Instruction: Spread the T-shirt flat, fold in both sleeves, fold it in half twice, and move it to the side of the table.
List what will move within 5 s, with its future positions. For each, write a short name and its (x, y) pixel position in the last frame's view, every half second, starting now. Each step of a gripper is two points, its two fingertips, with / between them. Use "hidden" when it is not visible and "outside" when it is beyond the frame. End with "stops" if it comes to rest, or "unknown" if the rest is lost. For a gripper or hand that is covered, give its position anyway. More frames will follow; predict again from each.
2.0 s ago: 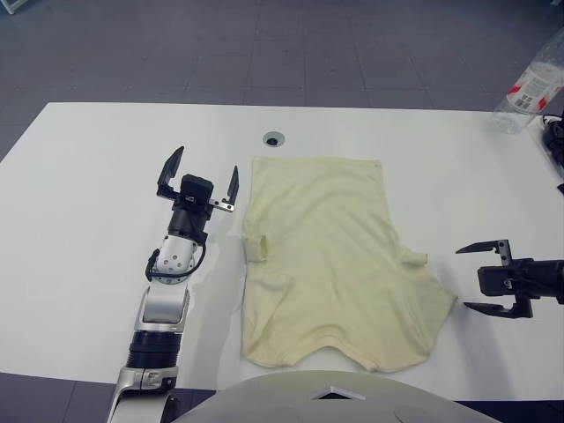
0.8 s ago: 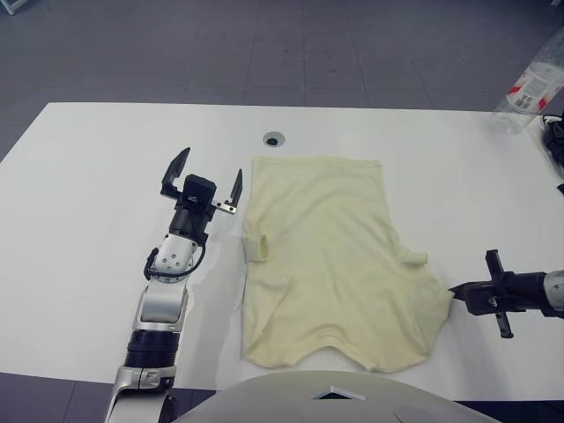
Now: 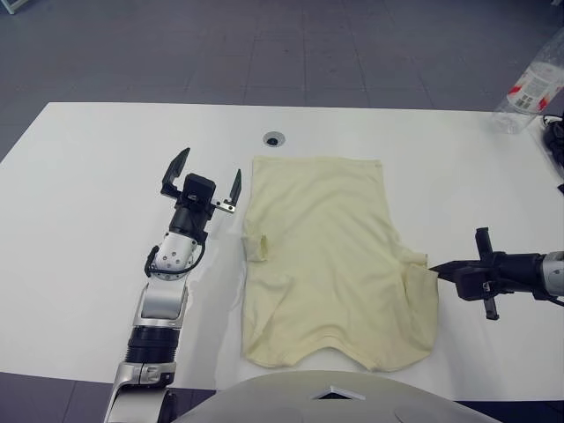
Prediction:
left gripper: (189, 147)/(240, 168) (192, 145)/(242, 167) (195, 145)/(245, 167) (198, 145)/(247, 168) (201, 145)/(250, 168) (243, 234)/(269, 288) (257, 298)/(267, 364) (253, 317)/(258, 369) (256, 326)/(256, 361) (256, 338)/(255, 352) (256, 343)/(256, 350)
right gripper: (429, 269)/(437, 276) (399, 271)/(409, 278) (373, 271)/(382, 277) (361, 273)/(365, 278) (358, 249)/(361, 272) (378, 271)/(371, 322) (387, 295)/(376, 356) (382, 299)/(373, 362) (377, 297)/(368, 360) (372, 293)/(363, 358) (381, 305)/(376, 364)

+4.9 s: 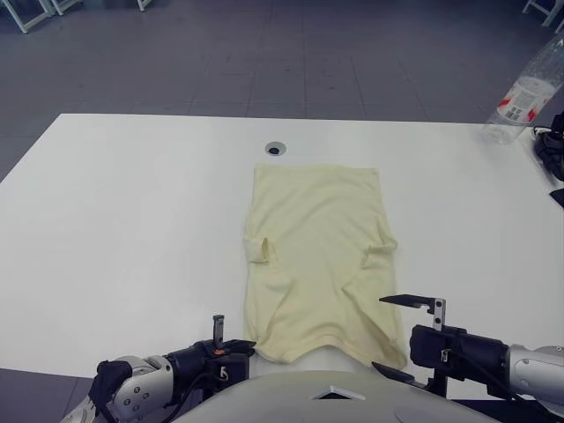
pale yellow T-shirt: (322, 266) (322, 266) (322, 265) (322, 265) (320, 271) (317, 283) (311, 235) (310, 227) (309, 224) (313, 225) (322, 239)
left gripper: (256, 343)/(256, 350) (256, 342)/(256, 349) (256, 341)/(256, 348) (258, 342)/(257, 349) (261, 332)/(258, 341) (230, 342)/(227, 351) (236, 178)/(241, 183) (239, 158)/(251, 162) (226, 113)/(255, 128) (217, 109)/(258, 141) (227, 141)/(264, 178)
right gripper: (379, 300)/(372, 362) (390, 324)/(390, 372) (391, 341)/(391, 363) (391, 347)/(392, 354) (399, 338)/(402, 345) (424, 339)/(426, 347) (402, 208)/(398, 215) (387, 177)/(379, 187) (382, 134)/(365, 156) (365, 171)/(353, 210) (371, 181)/(368, 226)

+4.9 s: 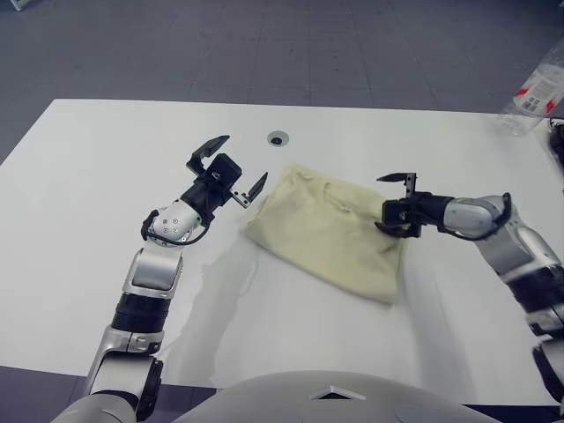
pale yellow T-shirt: (330, 232) (294, 266) (269, 289) (294, 271) (331, 254) stops
left gripper: (229, 136)/(267, 172) (218, 162)/(250, 201) (214, 186)/(241, 227) (244, 196)/(264, 236) (282, 178)/(306, 216) (277, 195)/(301, 241) (264, 226)/(285, 280) (272, 236)/(292, 289) (280, 249)/(296, 303) (279, 254)/(293, 307) (279, 261)/(288, 313)
right gripper: (376, 180)/(375, 223) (348, 188)/(341, 237) (325, 195)/(315, 246) (332, 193)/(329, 236) (370, 185)/(363, 227) (375, 223)/(370, 275) (377, 263)/(377, 323) (369, 280)/(373, 323) (367, 294)/(369, 311) (371, 303)/(375, 310) (386, 290)/(389, 297)

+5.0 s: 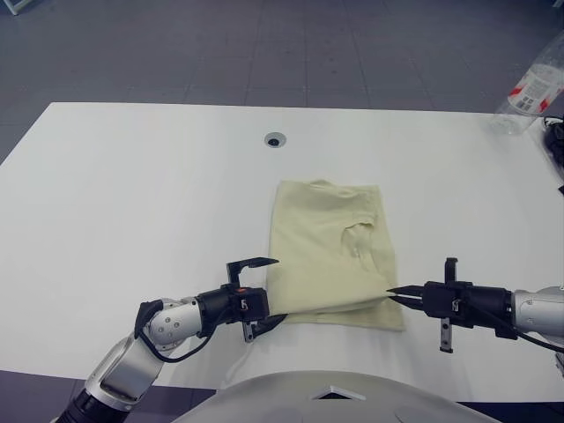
pale yellow T-shirt: (333, 256) (340, 259) (346, 262) (350, 265) (351, 266) (351, 266) (351, 266) (350, 266) (348, 265) (345, 264) (342, 263)
left gripper: (279, 261)/(288, 313) (284, 262)/(293, 317) (285, 265)/(293, 320) (284, 266)/(292, 321) (282, 265)/(290, 321) (282, 264)/(288, 320) (281, 262)/(288, 318) (279, 263)/(282, 319) (279, 273)/(276, 326) (282, 283)/(275, 324) (286, 294)/(275, 323)
right gripper: (386, 290)/(389, 297) (397, 301)/(400, 308) (401, 312)/(403, 319) (401, 309)/(403, 326) (403, 300)/(409, 341) (401, 297)/(413, 351) (399, 305)/(409, 344) (401, 315)/(406, 335) (399, 319)/(402, 329) (393, 316)/(395, 326) (387, 313)/(389, 324)

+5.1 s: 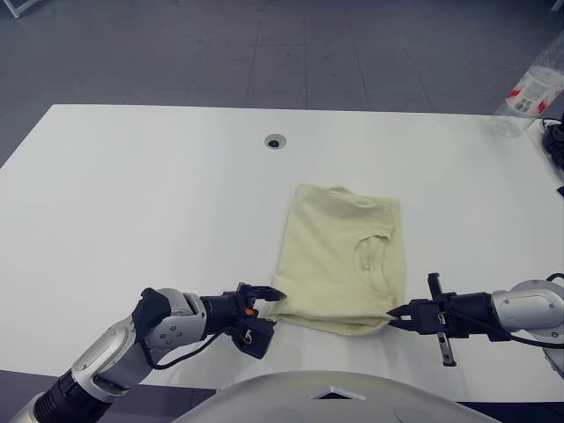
pale yellow T-shirt: (341, 263) (340, 265) (339, 267) (338, 270) (336, 273) (334, 272) (331, 267) (326, 263) stops
left gripper: (286, 296)/(275, 323) (283, 307)/(277, 323) (280, 305)/(277, 314) (276, 285)/(276, 293) (273, 264)/(275, 272) (272, 242)/(275, 250) (272, 232)/(276, 239) (271, 226)/(275, 236) (263, 230)/(267, 237) (262, 199)/(275, 213) (248, 164)/(278, 189)
right gripper: (386, 313)/(388, 323) (385, 314)/(387, 325) (386, 306)/(387, 317) (392, 284)/(391, 294) (397, 261)/(394, 272) (396, 242)/(392, 252) (385, 231)/(380, 240) (380, 228)/(374, 237) (375, 228)/(370, 237) (380, 204)/(369, 216) (393, 177)/(368, 197)

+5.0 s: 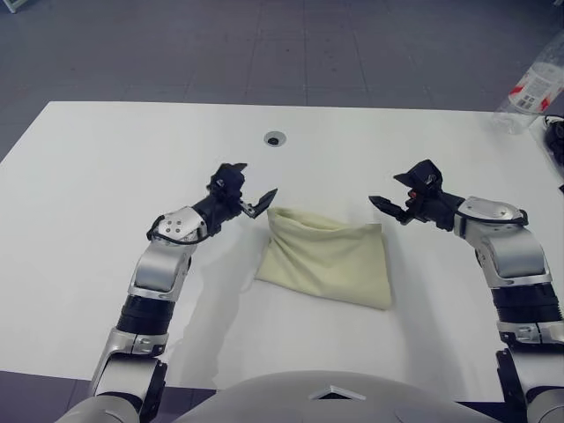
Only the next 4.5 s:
pale yellow T-shirt: (326, 259) (326, 259) (328, 259) (330, 256) (330, 254) (329, 251) (340, 241) (337, 245) (330, 244) (343, 237)
left gripper: (248, 164)/(278, 189) (229, 155)/(269, 191) (249, 226)/(271, 267) (256, 223)/(275, 263) (256, 222)/(275, 264) (235, 226)/(256, 268) (227, 226)/(248, 268) (225, 222)/(250, 259) (219, 213)/(247, 248) (222, 218)/(248, 253)
right gripper: (393, 177)/(368, 197) (343, 198)/(323, 241) (329, 202)/(310, 241) (329, 191)/(307, 226) (342, 184)/(317, 214) (349, 177)/(327, 212) (370, 174)/(343, 204) (369, 133)/(336, 160) (304, 197)/(285, 229) (324, 189)/(300, 217)

